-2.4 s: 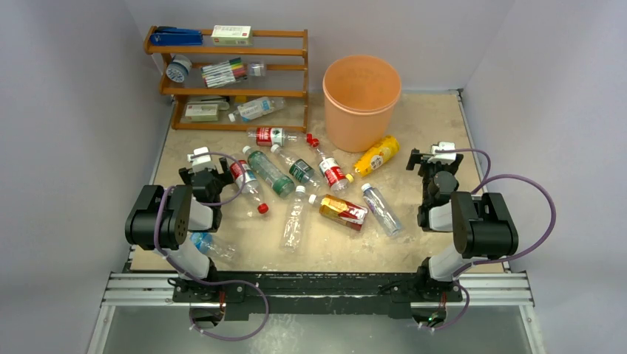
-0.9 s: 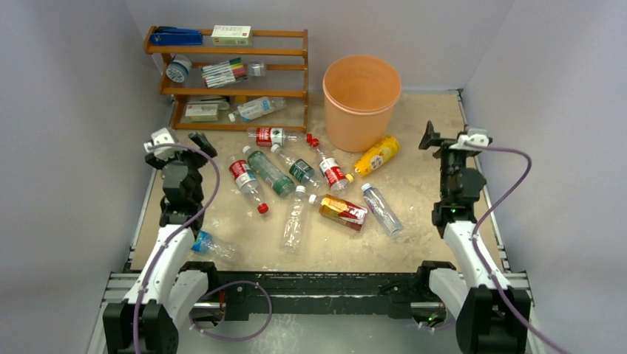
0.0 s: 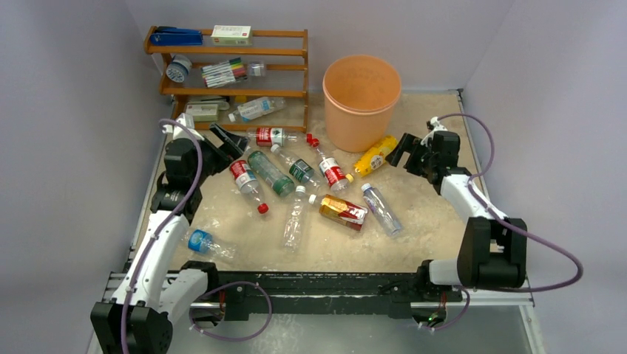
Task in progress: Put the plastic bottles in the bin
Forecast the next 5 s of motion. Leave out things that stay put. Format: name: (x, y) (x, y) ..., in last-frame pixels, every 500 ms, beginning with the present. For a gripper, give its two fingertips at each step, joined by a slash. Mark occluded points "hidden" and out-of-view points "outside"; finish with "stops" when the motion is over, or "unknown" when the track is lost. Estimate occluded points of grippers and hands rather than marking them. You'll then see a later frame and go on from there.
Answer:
yellow bottle: (375, 157) (375, 157) (371, 156) (371, 154) (371, 154) (380, 151) (394, 145) (404, 116) (404, 70) (389, 48) (371, 54)
robot's left gripper: (228, 153)/(247, 138) (244, 173)/(266, 159) (245, 174)/(268, 161) (246, 178)/(270, 165) (250, 185)/(274, 172) (245, 178)/(270, 166) (244, 181)/(269, 168) (244, 182)/(268, 168) (241, 183)/(265, 169) (238, 188)/(262, 174) (237, 189)/(261, 175)
robot's right gripper: (386, 157)/(409, 165) (372, 158)/(392, 168) (370, 152)/(387, 164) (368, 148)/(380, 158) (367, 152)/(378, 159) (376, 150)/(388, 155) (387, 146)/(401, 151) (398, 114)/(413, 117) (396, 67)/(410, 72) (383, 48)/(396, 54) (363, 51)/(381, 58)

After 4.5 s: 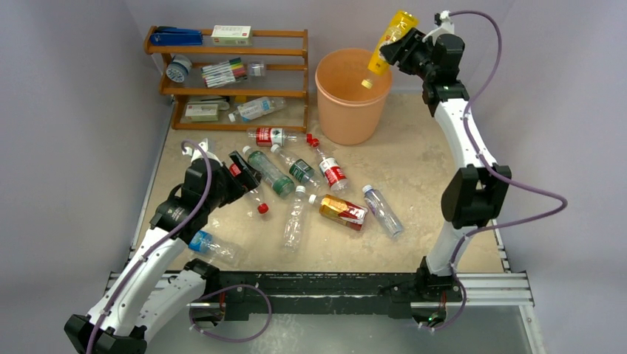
yellow bottle: (388, 47) (370, 54) (346, 94) stops
gold and red labelled bottle: (340, 211) (340, 211) (340, 211) (340, 211) (340, 211) (340, 211) (340, 211) (340, 211) (337, 215) (330, 219) (328, 215)
robot's left gripper: (238, 188)/(262, 174) (237, 189)/(261, 175) (236, 189)/(260, 175) (234, 189)/(257, 176) (235, 202)/(258, 186) (231, 211)/(252, 193) (231, 215)/(253, 196) (237, 215)/(259, 197) stops
robot's right gripper: (382, 49)/(395, 54) (362, 51)/(380, 58) (369, 76)/(393, 81) (376, 126)/(402, 127) (366, 175)/(387, 175) (364, 182)/(384, 183) (365, 185)/(386, 188) (338, 191)/(359, 186) (327, 213)/(347, 204) (319, 221)/(337, 212) (321, 219)/(334, 212)

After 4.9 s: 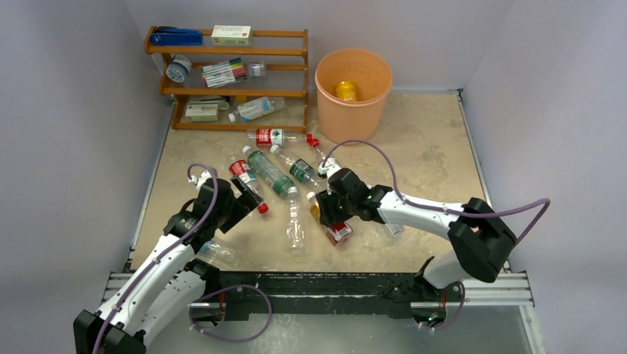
gold and red labelled bottle: (329, 219) (323, 191) (335, 136) (353, 76) (354, 63) (343, 88) (340, 98) stops
robot's right gripper: (322, 221)/(335, 214) (315, 197)/(329, 190) (324, 141)/(340, 135) (351, 61)/(369, 59) (348, 66)/(363, 65) (338, 74)/(361, 74) (349, 81)/(375, 79) (346, 134)/(370, 129) (316, 197)/(335, 188) (301, 222)/(318, 213) (295, 239)/(312, 230)

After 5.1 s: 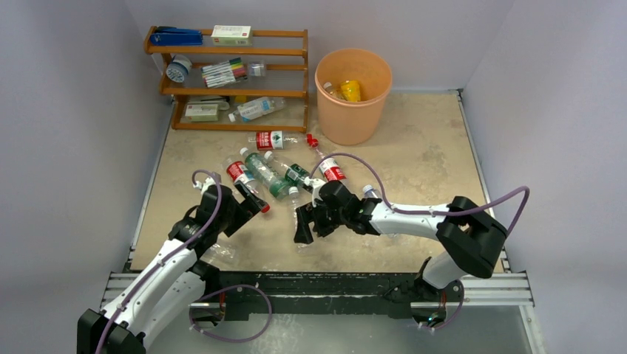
clear bottle with white cap: (299, 219) (294, 218) (295, 206) (309, 170) (340, 101) (361, 64) (361, 56) (356, 69) (353, 83) (352, 89) (352, 89)
robot's left gripper: (244, 220)/(265, 203) (244, 220)/(264, 203) (244, 220)/(264, 202) (244, 220)/(264, 203) (243, 221)/(264, 203) (241, 223)/(262, 206) (240, 224)/(261, 207) (240, 225)/(261, 208) (240, 226)/(261, 209) (234, 220)/(255, 199) (214, 237)/(233, 209)
robot's right gripper: (295, 240)/(312, 230) (293, 242)/(306, 234) (297, 234)/(310, 227) (298, 210)/(312, 202) (329, 138)/(346, 134) (354, 91)/(370, 90) (351, 79)/(366, 78) (351, 80)/(369, 80) (350, 83)/(369, 83) (341, 113)/(359, 111) (321, 154)/(338, 147)

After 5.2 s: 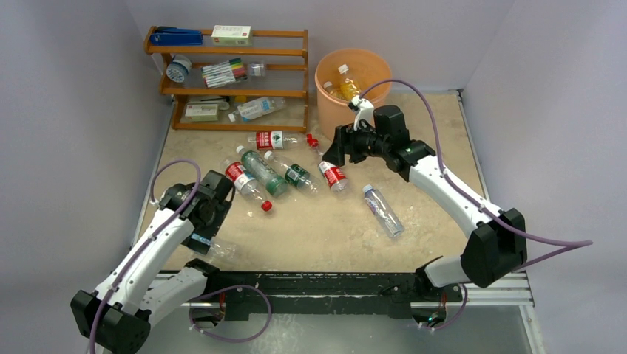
clear bottle with blue label: (209, 245) (210, 245) (210, 245) (214, 233) (220, 219) (245, 204) (270, 189) (285, 180) (291, 179) (295, 178) (298, 177)
robot's left gripper: (206, 246)/(222, 216) (204, 254)/(218, 225) (208, 259)/(222, 234) (217, 248)/(225, 234) (230, 224)/(238, 212) (249, 209)/(257, 197) (277, 196)/(286, 184) (293, 190)/(301, 178) (296, 189)/(305, 176) (301, 188)/(309, 175) (304, 187)/(313, 173)
robot's right gripper: (323, 157)/(340, 151) (327, 164)/(344, 157) (328, 168)/(345, 161) (328, 170)/(345, 163) (326, 171)/(342, 164) (321, 181)/(335, 176) (309, 184)/(321, 178) (308, 189)/(319, 183) (306, 190)/(319, 185) stops

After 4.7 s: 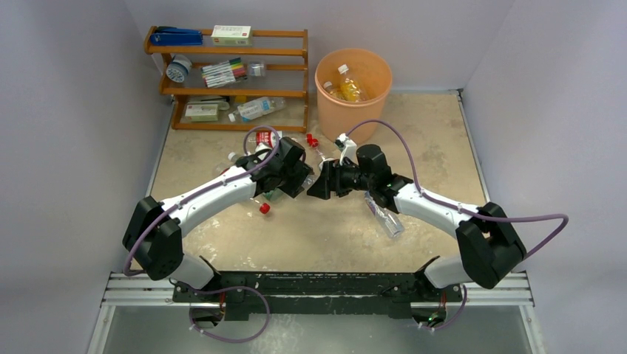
clear bottle with blue label: (297, 177) (300, 177) (322, 134) (344, 90) (354, 74) (352, 79) (350, 87) stops
robot's left gripper: (304, 186)/(312, 173) (304, 189)/(315, 171) (294, 169)/(310, 150) (279, 171)/(294, 154) (277, 175)/(292, 159) (275, 174)/(290, 157) (259, 166)/(275, 145) (249, 139)/(271, 122) (256, 152)/(278, 139) (266, 167)/(285, 152) (262, 177)/(279, 161)
robot's right gripper: (307, 192)/(321, 188) (309, 192)/(320, 189) (313, 186)/(324, 183) (347, 129)/(360, 128) (360, 97)/(374, 98) (358, 91)/(379, 92) (367, 90)/(389, 90) (368, 121)/(389, 121) (365, 143)/(384, 142) (348, 167)/(365, 166) (336, 178)/(353, 175)

